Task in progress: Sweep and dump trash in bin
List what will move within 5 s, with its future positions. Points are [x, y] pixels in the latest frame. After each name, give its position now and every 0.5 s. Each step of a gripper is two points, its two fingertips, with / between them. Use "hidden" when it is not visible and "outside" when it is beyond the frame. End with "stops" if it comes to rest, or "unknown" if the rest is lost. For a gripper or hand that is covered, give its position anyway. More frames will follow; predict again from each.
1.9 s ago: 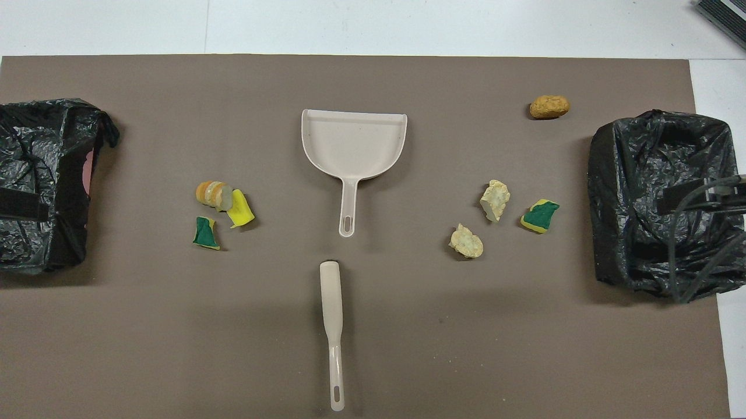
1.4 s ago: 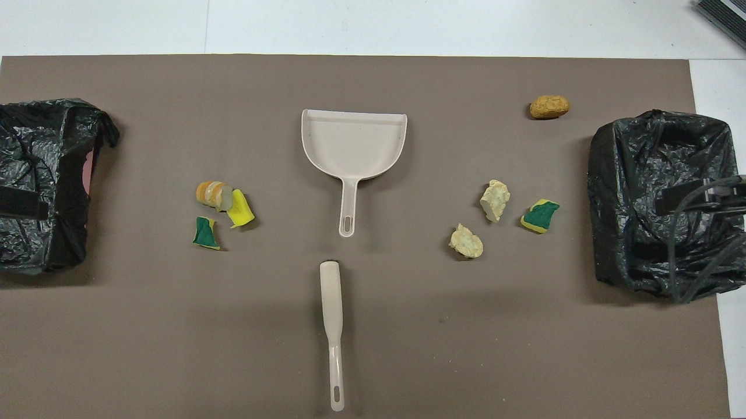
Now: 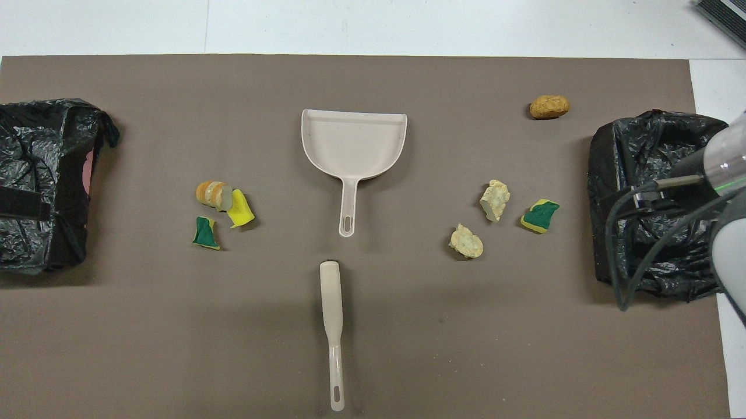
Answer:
beige dustpan: [353, 157] [353, 157] [353, 157] [353, 157] [353, 157] [353, 157] [357, 149] [362, 136] [395, 134] [412, 153] [424, 190]
robot's left gripper: [41, 212]/outside [54, 227]/outside [83, 254]/[14, 256] [95, 259]/[28, 260] [98, 261]/[32, 262] [99, 262]/[33, 262] [111, 263]/[46, 262] [209, 269]/[149, 271] [316, 326]/[264, 328] [361, 364]/[315, 364] [359, 364]/[316, 365]
robot's right gripper: [665, 210]/[604, 216] [560, 176]/[505, 184] [477, 173]/[427, 175] [424, 182]/[378, 178] [372, 197]/[329, 193] [363, 202]/[333, 201] [361, 193]/[346, 194] [398, 178]/[383, 182] [464, 167]/[453, 178] [494, 160]/[491, 175] [490, 171]/[492, 186]

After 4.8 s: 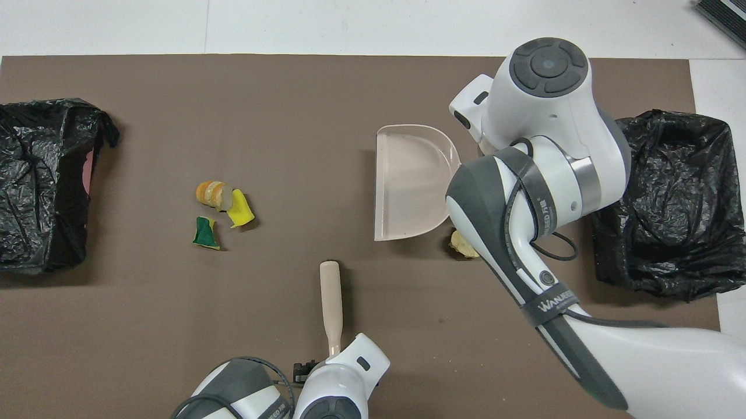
beige dustpan: [424, 183] [424, 197] [422, 203] [409, 207] [378, 218] [372, 220] [372, 220] [371, 220] [368, 216] [393, 203] [454, 190]
beige hand brush: [333, 332] [333, 332] [332, 332] [299, 313] [161, 246] [147, 235] [209, 243] [250, 251] [303, 255] [292, 264] [300, 308]
orange striped bread piece: [213, 194] [213, 194] [213, 194] [213, 194] [213, 194] [213, 194] [249, 199] [283, 203] [333, 191] [371, 178] [430, 162]
yellow and green sponge piece: [240, 210] [240, 210] [240, 210] [240, 210] [240, 210] [240, 210] [273, 215] [308, 217] [354, 189] [391, 172] [454, 155]
yellow and green sponge piece: [206, 234] [206, 234] [206, 234] [206, 234] [206, 234] [206, 234] [243, 235] [278, 240] [359, 219] [405, 205] [469, 191]
robot's left gripper: [361, 364]/[316, 365] [351, 363]/[323, 363] [335, 360]/[323, 360] [257, 322]/[243, 323] [143, 274]/[129, 274] [165, 271]/[152, 271] [226, 276]/[214, 276] [303, 295]/[292, 295] [327, 289]/[315, 290] [287, 290]/[273, 292] [315, 341]/[302, 343]
robot's right gripper: [490, 165]/[491, 181] [488, 177]/[490, 192] [485, 181]/[488, 196] [448, 195]/[450, 209] [427, 204]/[429, 219] [427, 204]/[429, 219] [427, 204]/[428, 218] [422, 202]/[423, 216] [422, 200]/[423, 215] [454, 188]/[455, 203] [526, 170]/[528, 186]

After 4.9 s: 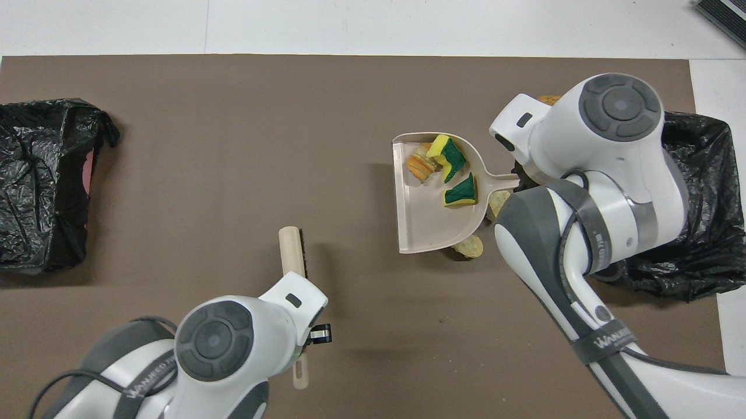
beige dustpan: [446, 191] [495, 185] [573, 178] [670, 180] [703, 178] [729, 177] [734, 168] [731, 154] [684, 154] [605, 149] [514, 147]
beige hand brush: [296, 303] [317, 331] stops
orange striped bread piece: [423, 163] [470, 157] [543, 148] [634, 149] [652, 148] [666, 147] [660, 148] [656, 150] hidden [654, 150] [654, 150]
yellow and green sponge piece: [446, 156] [494, 150] [571, 142] [664, 148] [665, 170] [669, 195] [674, 220] [675, 227] [675, 227] hidden hidden
yellow and green sponge piece: [462, 192] [508, 185] [583, 178] [678, 182] [707, 184] [730, 187] [735, 187] [742, 186] [704, 201] hidden hidden
robot's left gripper: [307, 335]/[293, 337] [327, 363]/[315, 365] [330, 363]/[317, 364] [340, 362]/[302, 365] [317, 315]/[274, 328] [230, 265]/[185, 278] [160, 253]/[111, 259] [85, 231]/[23, 235] [36, 218]/outside [35, 215]/outside [29, 214]/outside
robot's right gripper: [518, 172]/[520, 188] [574, 161]/[576, 178] [666, 152]/[669, 168] outside outside outside outside outside outside [699, 153]/[696, 171] [589, 173]/[580, 188]

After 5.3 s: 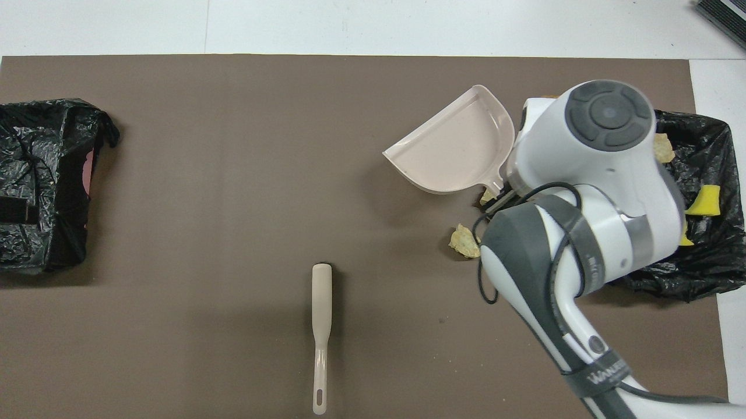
beige dustpan: [460, 147] [400, 154] [360, 156] [354, 156] stops
beige hand brush: [322, 334] [322, 334] [322, 334] [322, 334] [322, 334] [322, 334] [322, 334] [322, 334] [322, 334] [334, 337] [367, 343]
robot's left gripper: [29, 215]/outside [29, 217]/outside [29, 218]/outside [29, 218]/outside [32, 186]/outside [124, 153]/[60, 153] [249, 149]/[194, 149] [330, 160]/[284, 162] [358, 187]/[314, 187] [374, 205]/[332, 206] [366, 207]/[341, 208]
robot's right gripper: [517, 192]/[504, 202] [423, 206]/[408, 210] [367, 199]/[352, 200] [376, 196]/[343, 198] [381, 231]/[334, 234] [358, 297]/[311, 300] [344, 353]/[299, 355] [343, 366]/[312, 366] [335, 376]/[312, 376] [331, 376]/[319, 376] [373, 394]/[360, 393]

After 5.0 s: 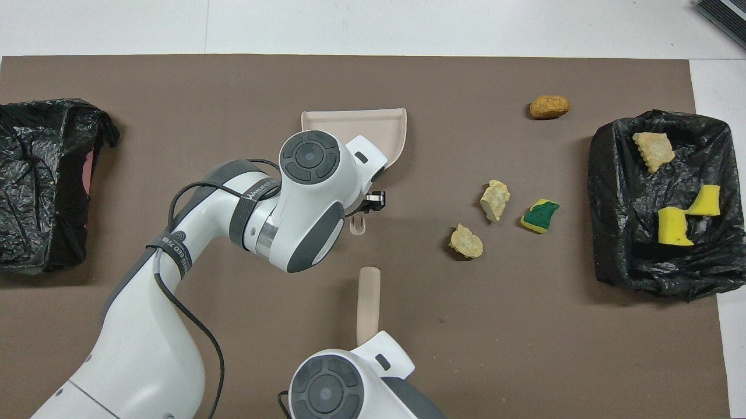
beige dustpan: [354, 156] [353, 153] [330, 143] [312, 166] [333, 228] [338, 244] [338, 246] [338, 245] [340, 243] stops
beige hand brush: [366, 343] [405, 333] [448, 292] [522, 208] [589, 135] [581, 119] [557, 123] [505, 143] [491, 153] [450, 181] [412, 207]
brown nugget: [549, 107] [549, 107] [549, 107] [549, 107] [549, 107] [539, 109] [526, 111] hidden [464, 149] [416, 176] [370, 205]
robot's left gripper: [366, 207]/[341, 208] [336, 201]/[322, 199] [263, 201]/[252, 192] [254, 232]/[248, 218] [271, 268]/[268, 253] [273, 276]/[268, 262] [274, 278]/[269, 264] [278, 275]/[272, 262] [281, 280]/[274, 267] stops
robot's right gripper: [372, 394]/[359, 393] [430, 367]/[415, 366] [505, 281]/[491, 282] [591, 199]/[577, 202] [617, 156]/[604, 160] [607, 144]/[595, 150] [567, 152]/[557, 159] [528, 171]/[518, 179] [552, 156]/[543, 164] [494, 190]/[485, 197] [440, 241]/[431, 248]

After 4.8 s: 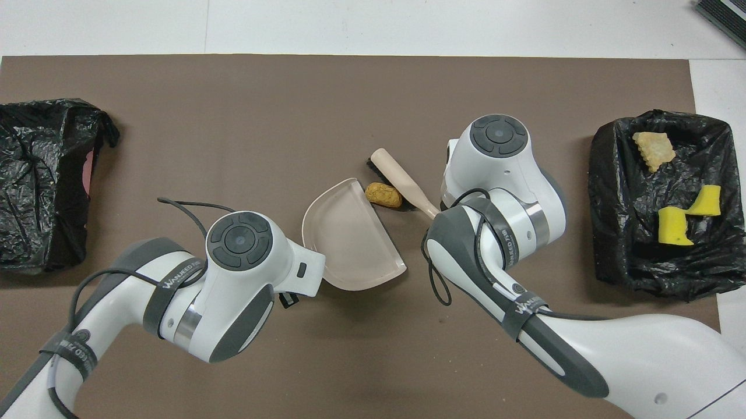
beige hand brush: [422, 200] [400, 218] [453, 200] [487, 198] [563, 235] [567, 246] [493, 246] [413, 254] [393, 251] [397, 250] [437, 252]
yellow and green sponge piece: hidden hidden hidden hidden [544, 216] [548, 221] [477, 226] [395, 235] [366, 238] [371, 245] [374, 250]
brown nugget: [384, 194] [344, 224] [346, 227] [354, 231] [356, 232] [356, 232] [356, 232] [356, 232] [340, 236] stops
pale crumpled food piece: hidden hidden hidden hidden [495, 200] [495, 200] [464, 202] [380, 212] [357, 215] [362, 220] [362, 220]
robot's left gripper: [284, 282]/[277, 269] [284, 282]/[277, 269] [288, 285]/[281, 272] [295, 290]/[289, 277] stops
robot's right gripper: [452, 224]/[444, 232] [434, 247]/[425, 254] [486, 235]/[474, 239] [544, 237]/[531, 236] [572, 269]/[559, 267] [561, 283]/[548, 282] [502, 283]/[490, 284] [432, 290]/[420, 293] [415, 294]/[403, 297] [433, 299]/[420, 303] [479, 291]/[467, 295]

